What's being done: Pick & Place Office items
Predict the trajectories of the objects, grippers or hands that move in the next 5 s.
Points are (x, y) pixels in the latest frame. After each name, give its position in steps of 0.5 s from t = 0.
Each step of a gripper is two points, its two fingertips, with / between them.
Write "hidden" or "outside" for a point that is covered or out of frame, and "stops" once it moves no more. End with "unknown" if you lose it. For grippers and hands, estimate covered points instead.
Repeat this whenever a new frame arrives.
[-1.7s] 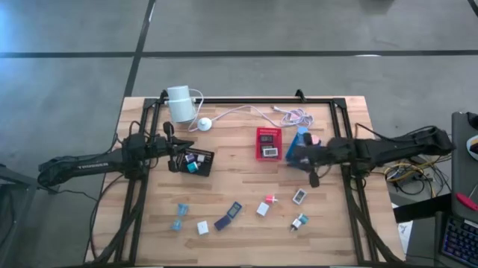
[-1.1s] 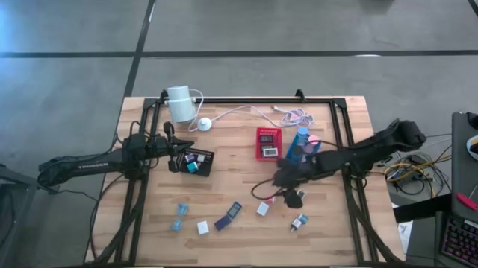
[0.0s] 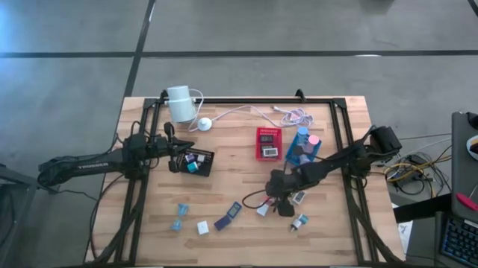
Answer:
pink and white USB charger: (271, 199) (271, 199) (270, 199) (272, 188) (279, 168) (291, 160) (304, 152) (310, 147) stops
robot's right gripper: (271, 206)/(269, 196) (269, 204)/(268, 196) (268, 201)/(266, 196) (268, 193)/(266, 187) (280, 172)/(279, 165) (298, 157)/(297, 151) (307, 154)/(307, 148) stops

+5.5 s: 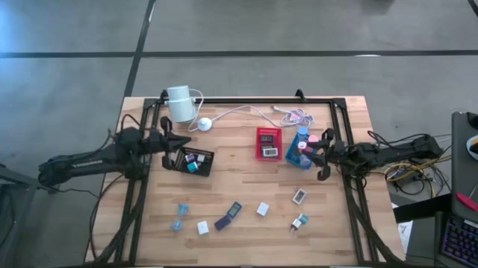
pink and white USB charger: (302, 147) (272, 148) (241, 149) (214, 153) (202, 156) (201, 157) (200, 162) (200, 165) stops
robot's right gripper: (302, 151)/(303, 145) (286, 148)/(287, 142) (245, 152)/(245, 146) (211, 158)/(211, 152) (200, 159)/(200, 153) (201, 161)/(201, 155) (201, 163)/(201, 157) (200, 164)/(200, 155) (223, 157)/(222, 151) (287, 141)/(287, 141) (304, 143)/(304, 143)

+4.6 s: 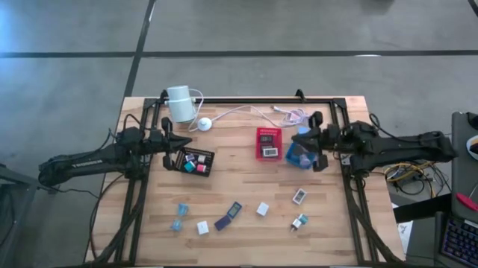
robot's left gripper: (192, 139)/(192, 140) (192, 139)/(192, 140) (192, 140)/(192, 141) (192, 140)/(192, 140) (192, 140)/(192, 140) (190, 142)/(190, 143) (188, 171)/(188, 171) (191, 213)/(191, 213) (186, 215)/(191, 224) (177, 203)/(189, 217) (175, 201)/(186, 214)
robot's right gripper: (292, 140)/(292, 140) (306, 144)/(306, 144) (305, 147)/(305, 147) (304, 148)/(304, 148) (304, 148)/(304, 148) (302, 144)/(302, 144) stops

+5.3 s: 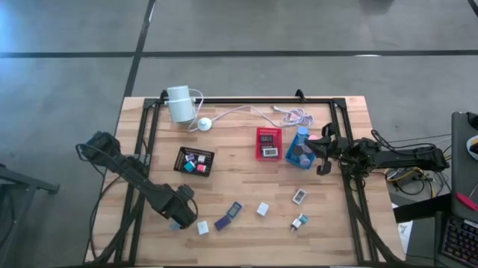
blue hourglass timer: (178, 217) (175, 217) (179, 193) (184, 169) (193, 153) (213, 147) (225, 146) (223, 141) (222, 136) (221, 132) (223, 131)
robot's left gripper: (176, 201)/(186, 213) (181, 204)/(186, 212) (198, 185)/(203, 194) (193, 156)/(195, 168) (197, 140)/(199, 152) (216, 131)/(220, 143) (224, 132)/(227, 147) (214, 115)/(218, 128) (210, 110)/(215, 122) (213, 115)/(218, 129) (218, 112)/(223, 126)
robot's right gripper: (304, 142)/(304, 142) (303, 142)/(303, 142) (303, 142)/(303, 142) (304, 142)/(304, 142) (305, 148)/(305, 148) (303, 154)/(302, 147) (286, 160)/(283, 140) (246, 147)/(250, 125) (225, 134)/(233, 113) (237, 142)/(241, 120) (237, 145)/(240, 123)

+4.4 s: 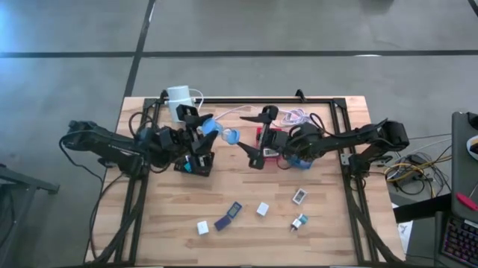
blue hourglass timer: (221, 132) (223, 131) (225, 131) (226, 130) (226, 130) (227, 130) (230, 132) (235, 135) (262, 134) (287, 130) (300, 133)
robot's left gripper: (213, 115)/(217, 129) (218, 112)/(223, 126) (218, 117)/(222, 132) (219, 116)/(223, 131) (218, 116)/(222, 131) (219, 115)/(223, 130) (221, 116)/(224, 131) (214, 116)/(218, 144) (202, 139)/(202, 153) (196, 155)/(196, 156) (196, 157)/(196, 158)
robot's right gripper: (236, 140)/(242, 118) (238, 149)/(240, 126) (237, 144)/(240, 122) (238, 147)/(238, 124) (237, 145)/(237, 123) (237, 145)/(236, 125) (236, 142)/(236, 129) (244, 143)/(244, 130) (274, 142)/(273, 129) (296, 139)/(297, 128) (318, 138)/(322, 129)

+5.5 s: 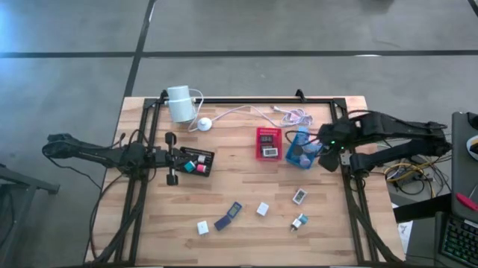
blue hourglass timer: (307, 141) (305, 149) (304, 151) (303, 151) (304, 151) (304, 151) (307, 150) (311, 147) stops
robot's right gripper: (322, 153)/(326, 145) (320, 159)/(323, 151) (318, 155)/(321, 146) (316, 154)/(318, 146) (313, 155)/(316, 147) (313, 157)/(315, 149) (313, 154)/(316, 142) (311, 134)/(313, 124) (312, 137)/(312, 136) (310, 147)/(310, 147) (310, 151)/(310, 151)

